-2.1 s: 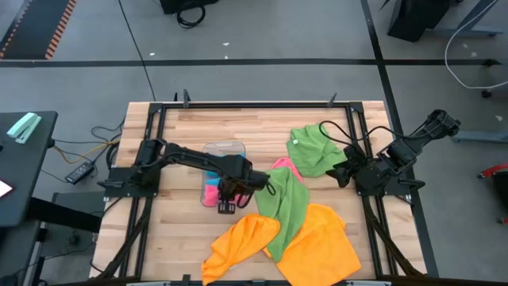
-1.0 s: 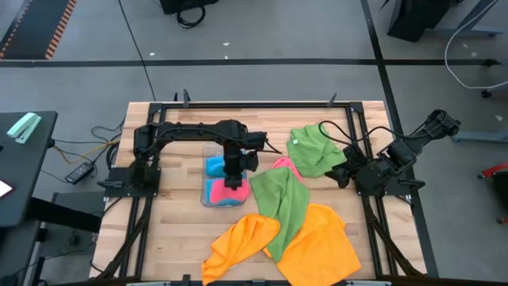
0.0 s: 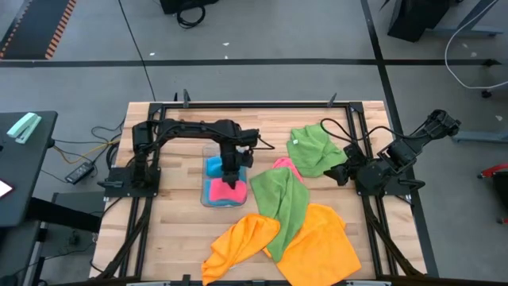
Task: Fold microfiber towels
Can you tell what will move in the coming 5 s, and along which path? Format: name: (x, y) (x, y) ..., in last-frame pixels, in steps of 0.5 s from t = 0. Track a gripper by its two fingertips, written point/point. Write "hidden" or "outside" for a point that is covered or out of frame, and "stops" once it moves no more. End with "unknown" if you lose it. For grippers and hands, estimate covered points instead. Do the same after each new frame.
robot's left gripper: (234, 189)/(234, 189) (231, 195)/(231, 195) (228, 185)/(230, 192) (236, 183)/(235, 190) (235, 193)/(235, 197) (240, 189)/(240, 191) (228, 175)/(228, 177) (220, 174)/(221, 178) (213, 184)/(212, 187) (222, 184)/(222, 185) (234, 182)/(234, 183)

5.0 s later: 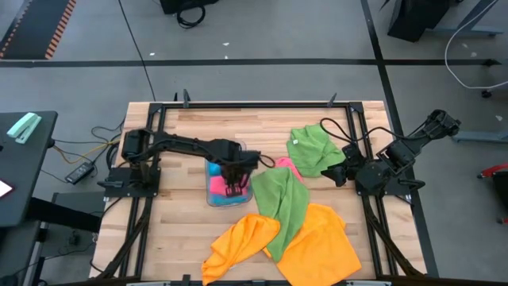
robot's left gripper: (234, 182)/(234, 183) (228, 186)/(228, 187) (232, 194)/(232, 199) (235, 190)/(235, 199) (236, 186)/(238, 193) (237, 182)/(238, 188) (227, 188)/(228, 203) (229, 189)/(229, 202) (231, 191)/(230, 201) (228, 197)/(228, 198) (228, 196)/(228, 197)

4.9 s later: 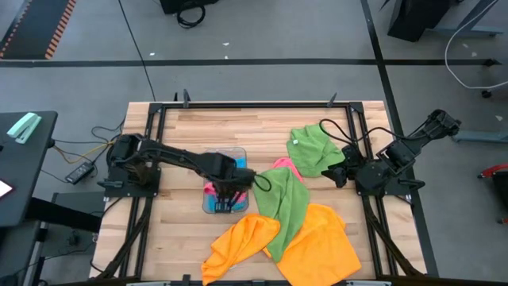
folded pink towel: (225, 191) (223, 195) (225, 199) (225, 199) (224, 199) (224, 199) (224, 199) (225, 199) (228, 200) (231, 201) (237, 204)
robot's left gripper: (228, 195)/(228, 195) (224, 196)/(224, 197) (228, 198)/(227, 207) (234, 196)/(236, 208) (237, 198)/(243, 205) (238, 194)/(244, 202) (230, 196)/(237, 203) (235, 201)/(235, 201) (246, 197)/(246, 197) (246, 202)/(246, 202) (252, 203)/(255, 204)

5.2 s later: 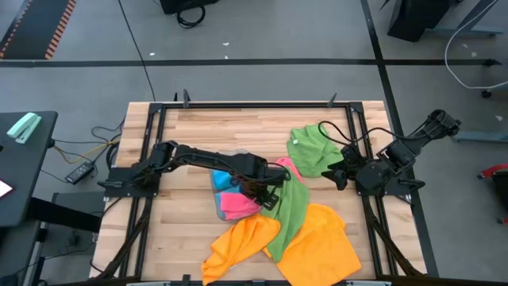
robot's left gripper: (253, 199)/(259, 203) (237, 190)/(241, 199) (227, 196)/(228, 203) (228, 203)/(227, 216) (230, 202)/(229, 213) (228, 205)/(227, 214) (226, 207)/(226, 211) (231, 214)/(231, 214) (238, 218)/(238, 220) (242, 208)/(242, 217) (250, 191)/(250, 198)

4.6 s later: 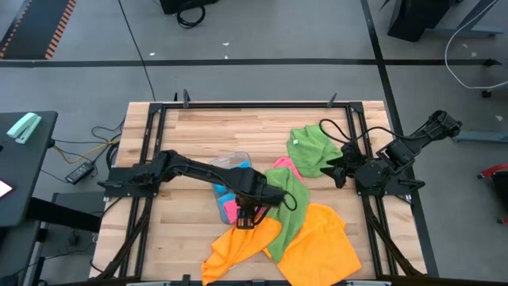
robot's left gripper: (246, 203)/(246, 213) (250, 191)/(251, 197) (251, 191)/(252, 197) (251, 195)/(252, 199) (252, 193)/(252, 193) (252, 191)/(252, 196) (245, 206)/(245, 217) (236, 211)/(236, 220) (244, 209)/(246, 217) (250, 223)/(251, 230) (255, 230)/(257, 236)

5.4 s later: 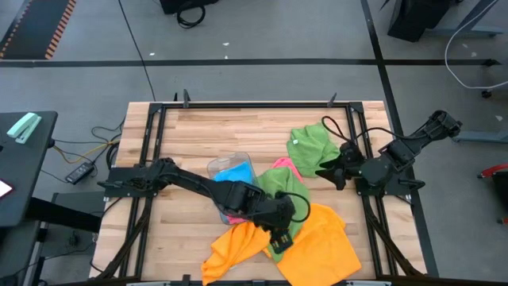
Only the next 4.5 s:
robot's left gripper: (286, 230)/(287, 234) (322, 234)/(323, 237) (306, 200)/(306, 200) (284, 150)/(285, 151) (273, 108)/(274, 109) (259, 99)/(259, 100) (236, 100)/(236, 101) (241, 115)/(242, 115) (237, 113)/(237, 114) (227, 119)/(227, 120)
robot's right gripper: (315, 172)/(320, 165) (312, 171)/(314, 168) (309, 171)/(311, 169) (305, 143)/(312, 139) (300, 131)/(307, 126) (284, 113)/(291, 108) (281, 106)/(290, 101) (281, 112)/(290, 106) (291, 106)/(300, 101) (291, 112)/(299, 107)

